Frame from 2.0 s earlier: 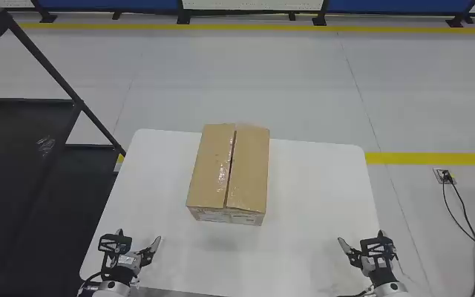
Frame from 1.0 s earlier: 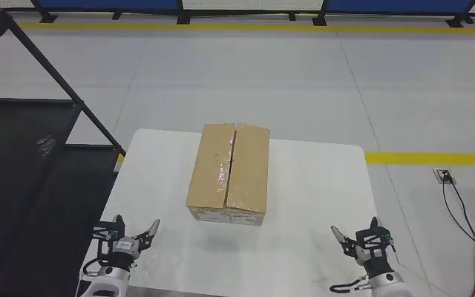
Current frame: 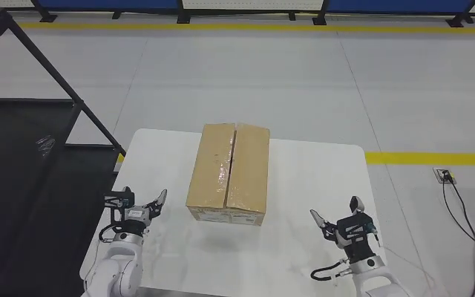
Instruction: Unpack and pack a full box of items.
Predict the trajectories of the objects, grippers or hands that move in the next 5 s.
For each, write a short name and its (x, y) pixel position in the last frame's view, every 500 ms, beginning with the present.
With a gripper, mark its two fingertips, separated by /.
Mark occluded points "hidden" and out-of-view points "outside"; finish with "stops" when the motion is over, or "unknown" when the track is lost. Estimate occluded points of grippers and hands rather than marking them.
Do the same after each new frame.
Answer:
cardboard box: (229, 175) (230, 175) (240, 175) (243, 175) (244, 175) (247, 175) (248, 174) (250, 173) (252, 172) (255, 169) (255, 169)
robot's left gripper: (125, 189)/(169, 191) (155, 185)/(195, 193) (173, 188)/(211, 201) (183, 189)/(221, 205) (187, 190)/(225, 208) (198, 192)/(235, 213) (211, 190)/(246, 214) (210, 192)/(246, 216) (219, 189)/(254, 216) (230, 186)/(264, 215) (165, 180)/(207, 190)
robot's right gripper: (308, 213)/(356, 197) (306, 213)/(353, 196) (305, 217)/(352, 198) (305, 220)/(350, 200) (302, 221)/(346, 199) (297, 228)/(340, 203) (293, 231)/(337, 205) (287, 233)/(329, 205) (280, 234)/(320, 204) (274, 233)/(314, 203) (260, 223)/(300, 196)

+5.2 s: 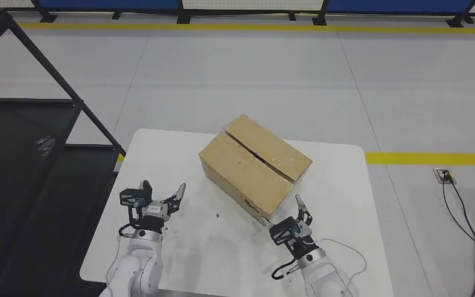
robot's left gripper: (143, 182)/(187, 185) (133, 184)/(177, 183) (138, 182)/(181, 182) (154, 181)/(197, 190) (141, 178)/(184, 181) (140, 181)/(183, 183) (145, 180)/(188, 183) (145, 182)/(188, 185) (147, 180)/(190, 184) (141, 179)/(184, 181) (127, 179)/(171, 178)
robot's right gripper: (260, 219)/(300, 194) (268, 211)/(309, 192) (281, 204)/(323, 189) (284, 204)/(327, 188) (284, 201)/(325, 184) (282, 184)/(316, 174) (292, 166)/(312, 167) (293, 161)/(299, 163) (289, 168)/(295, 169) (283, 172)/(283, 172) (278, 184)/(279, 183)

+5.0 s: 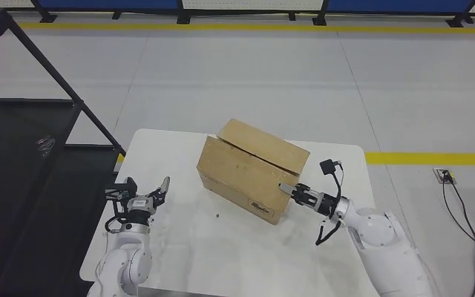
cardboard box: (253, 171) (248, 184) (245, 189) (244, 189) (246, 189) (254, 189) (259, 190) stops
robot's left gripper: (127, 179)/(171, 178) (122, 180)/(166, 177) (127, 183)/(170, 182) (140, 181)/(182, 184) (156, 179)/(195, 188) (169, 185)/(207, 199) (176, 187)/(213, 204) (148, 172)/(188, 183) (156, 161)/(194, 174) (173, 151)/(205, 171) (184, 141)/(216, 161)
robot's right gripper: (278, 184)/(279, 183) (274, 198)/(274, 198) (273, 206)/(273, 205) (290, 226)/(296, 199) (297, 229)/(315, 203) (315, 203)/(329, 188) (321, 199)/(332, 185) (331, 199)/(341, 185) (335, 204)/(348, 191) (346, 203)/(356, 193) (355, 207)/(364, 198)

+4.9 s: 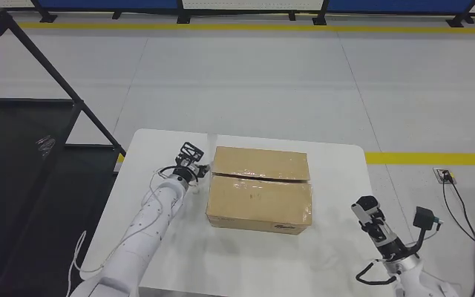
cardboard box: (259, 190) (259, 190) (259, 190) (259, 190) (259, 190) (259, 190) (259, 190) (259, 190) (259, 190) (252, 190) (246, 190)
robot's left gripper: (184, 144)/(215, 164) (175, 136)/(210, 152) (155, 144)/(194, 154) (134, 162)/(176, 166) (126, 179)/(168, 182) (143, 181)/(182, 192) (144, 185)/(182, 200) (146, 188)/(183, 211) (126, 182)/(169, 195) (120, 183)/(162, 194) (122, 180)/(163, 193)
robot's right gripper: (354, 206)/(363, 198) (353, 204)/(361, 196) (346, 198)/(354, 188) (334, 192)/(343, 181) (329, 190)/(337, 179) (327, 190)/(336, 179) (326, 190)/(335, 180) (319, 188)/(330, 181) (308, 188)/(313, 185) (295, 190)/(299, 186) (303, 192)/(302, 186)

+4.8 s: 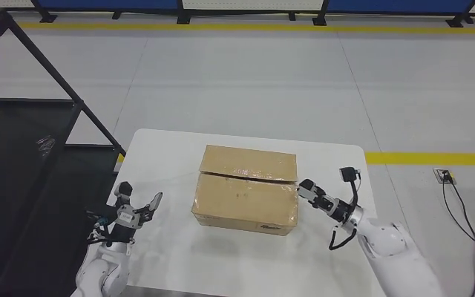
robot's left gripper: (122, 182)/(163, 194) (127, 179)/(167, 193) (137, 175)/(177, 193) (158, 177)/(193, 209) (179, 196)/(202, 237) (179, 197)/(203, 237) (179, 195)/(204, 233) (179, 196)/(205, 233) (181, 196)/(206, 233) (184, 197)/(210, 234) (184, 200)/(210, 238)
robot's right gripper: (299, 190)/(301, 184) (300, 191)/(297, 185) (307, 206)/(289, 195) (296, 257)/(281, 225) (293, 271)/(279, 235) (316, 197)/(289, 197) (299, 184)/(283, 195) (295, 160)/(282, 180) (298, 140)/(283, 162) (289, 117)/(282, 139) (274, 113)/(284, 126)

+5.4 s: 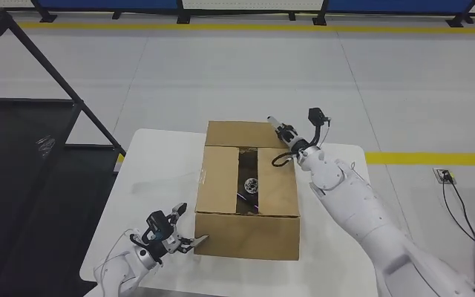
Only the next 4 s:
robot's left gripper: (183, 201)/(209, 238) (182, 201)/(209, 238) (183, 199)/(209, 237) (180, 199)/(207, 237) (163, 192)/(195, 224) (149, 188)/(185, 205) (161, 186)/(196, 206) (160, 188)/(196, 209) (155, 189)/(193, 213)
robot's right gripper: (269, 117)/(285, 131) (265, 121)/(282, 136) (266, 121)/(283, 136) (267, 128)/(282, 142) (274, 122)/(276, 137) (264, 131)/(267, 147) (235, 165)/(246, 176) (223, 171)/(237, 184) (221, 161)/(228, 178)

